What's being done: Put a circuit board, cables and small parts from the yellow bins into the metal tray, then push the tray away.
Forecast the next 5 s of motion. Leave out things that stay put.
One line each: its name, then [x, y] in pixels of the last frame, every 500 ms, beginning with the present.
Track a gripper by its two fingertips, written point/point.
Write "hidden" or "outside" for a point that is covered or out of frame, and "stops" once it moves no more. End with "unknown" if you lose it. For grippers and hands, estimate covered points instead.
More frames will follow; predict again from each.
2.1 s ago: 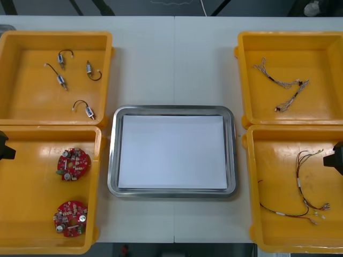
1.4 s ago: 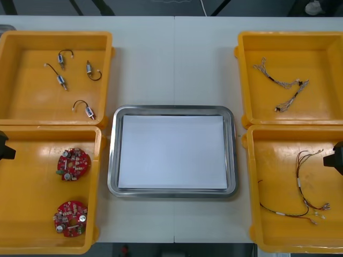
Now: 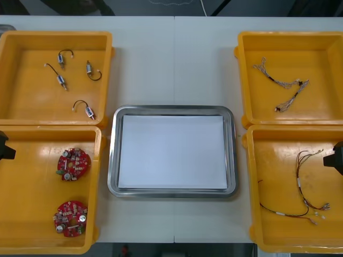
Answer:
multicoloured cable harness: [300, 182] [300, 182] [300, 182] [300, 182] [300, 182] [300, 182] [300, 182] [300, 182] [300, 182] [300, 182] [306, 176]
robot's left gripper: [12, 156]/outside [12, 156]/outside [12, 156]/outside [12, 156]/outside [11, 161]/outside [19, 164]/outside [19, 179]/outside [33, 189]/[13, 198] [45, 206]/[25, 213] [57, 218]/[38, 224] [64, 216]/[45, 221]
robot's right gripper: [325, 162]/outside [325, 162]/outside [325, 162]/outside [325, 162]/outside [325, 165]/outside [321, 190]/[342, 192] [305, 186]/[324, 189] [291, 186]/[308, 188] [292, 187]/[309, 186] [291, 188]/[307, 187] [299, 188]/[300, 188]

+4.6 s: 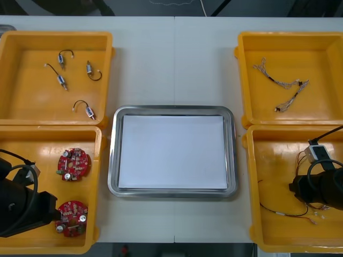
round red circuit board: [71, 218] [71, 218] [71, 218] [71, 218] [71, 218] [71, 219] [71, 216] [62, 203] [50, 181] [66, 160] [106, 148]
multicoloured cable harness: [300, 182] [307, 175] [314, 167] [322, 160] [335, 146] [326, 146] [321, 146] [320, 147] stops
robot's left gripper: [58, 218]/[39, 224] [64, 217]/[45, 223] [66, 222]/[47, 227] [69, 224]/[50, 228] [70, 225]/[51, 229] [66, 227]/[58, 229] [64, 226]/[59, 227] [55, 210]/[50, 211] [34, 192]/[29, 194] [51, 163]/[45, 164] [100, 151]/[95, 150]
robot's right gripper: [291, 188]/[307, 187] [299, 190]/[300, 190] [323, 192]/[323, 192] [321, 167]/[321, 167] [335, 153]/[336, 153] [324, 152]/[324, 152] [321, 152]/[321, 151] stops

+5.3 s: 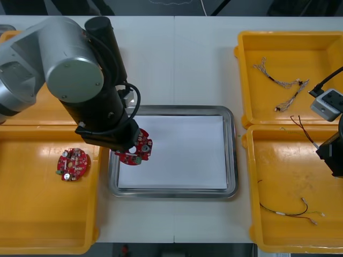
round red circuit board: [133, 147] [141, 162] [139, 166] stops
multicoloured cable harness: [319, 148] [319, 148] [318, 149] [311, 148] [277, 141] [230, 142] [204, 154] [195, 164] stops
robot's left gripper: [125, 152]/[120, 151] [134, 165]/[129, 164] [132, 169]/[128, 168] [136, 172]/[120, 166] [131, 143]/[112, 138] [112, 96]/[92, 99] [60, 79]/[40, 81] [53, 68]/[35, 73] [61, 75]/[45, 79] [72, 81]/[57, 86] [69, 83]/[64, 84]
robot's right gripper: [319, 153]/[319, 153] [319, 153]/[319, 153] [319, 153]/[319, 153] [316, 155]/[316, 154] [278, 145]/[278, 145] [227, 146]/[227, 145] [206, 154]/[206, 153] [199, 164]/[199, 164] [200, 167]/[200, 166] [200, 177]/[202, 160] [219, 166]/[221, 148]

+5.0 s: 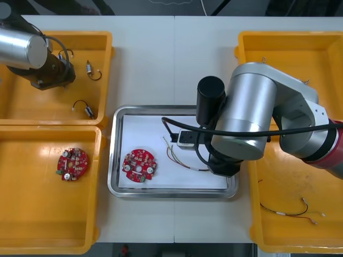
small silver solenoid with black wire: [61, 77] [55, 78] [55, 76] [77, 86] [102, 95] hidden hidden [128, 128] stops
robot's left gripper: [69, 83]/[64, 84] [61, 85]/[56, 86] [63, 81]/[57, 81] [81, 93]/[74, 93] [120, 115]/[114, 115] [137, 124]/[131, 123] [133, 128]/[128, 127] [140, 131]/[123, 129] [139, 130]/[122, 127] [124, 108]/[105, 108] [81, 85]/[62, 89]
robot's right gripper: [219, 166]/[221, 148] [216, 135]/[222, 116] [248, 119]/[259, 102] [287, 102]/[305, 90] [305, 93]/[326, 90] [313, 90]/[334, 94] [301, 77]/[319, 84] [295, 84]/[311, 93] [292, 85]/[305, 95] [287, 98]/[300, 108] [286, 101]/[294, 108]

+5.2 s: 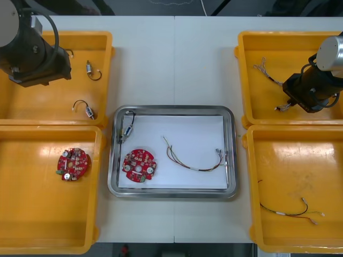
small silver solenoid with black wire: [62, 58] [62, 58] [62, 58] [62, 58] [62, 58] [62, 58] [62, 59] [60, 65] [58, 74] [71, 88] [99, 101]
grey twisted cable bundle: [294, 97] [302, 89] [293, 73] [280, 55] [236, 86] [209, 113] [200, 126] [202, 128] stops
robot's left gripper: [67, 77]/[48, 83] [60, 65]/[43, 70] [59, 65]/[44, 70] [68, 63]/[54, 67] [72, 62]/[57, 65] [69, 62]/[55, 65] [64, 63]/[60, 64] [58, 69]/[53, 69] [55, 78]/[50, 78] [61, 88]/[55, 87] [96, 103]/[90, 101]
robot's right gripper: [290, 104]/[290, 104] [296, 98]/[296, 98] [305, 81]/[305, 81] [278, 63]/[279, 63] [240, 90]/[240, 90] [219, 117]/[219, 117] [205, 127]/[205, 127] [208, 129]/[208, 124] [208, 137]/[209, 120] [214, 117]/[220, 98] [232, 102]/[247, 88]

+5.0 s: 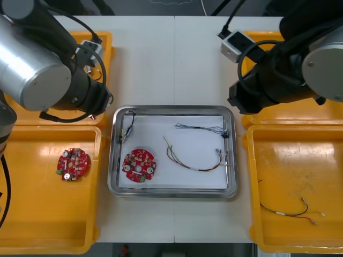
small silver solenoid with black wire: [99, 101] hidden hidden hidden [145, 132] stops
robot's left gripper: [96, 103]/[90, 101] [134, 125]/[128, 124] [143, 133]/[138, 132] [149, 136]/[132, 132] [135, 125]/[116, 122] [109, 113]/[89, 112] [54, 122]/[33, 125] [24, 142]/[2, 143] [16, 161]/outside stops
robot's right gripper: [232, 102]/[247, 88] [283, 110]/[303, 104] [325, 132]/outside [327, 147]/outside [328, 152]/outside [302, 151]/[322, 146] [247, 165]/[261, 150] [196, 183]/[205, 165] [175, 195]/[177, 175] [175, 206]/[175, 187] [173, 203]/[173, 184]

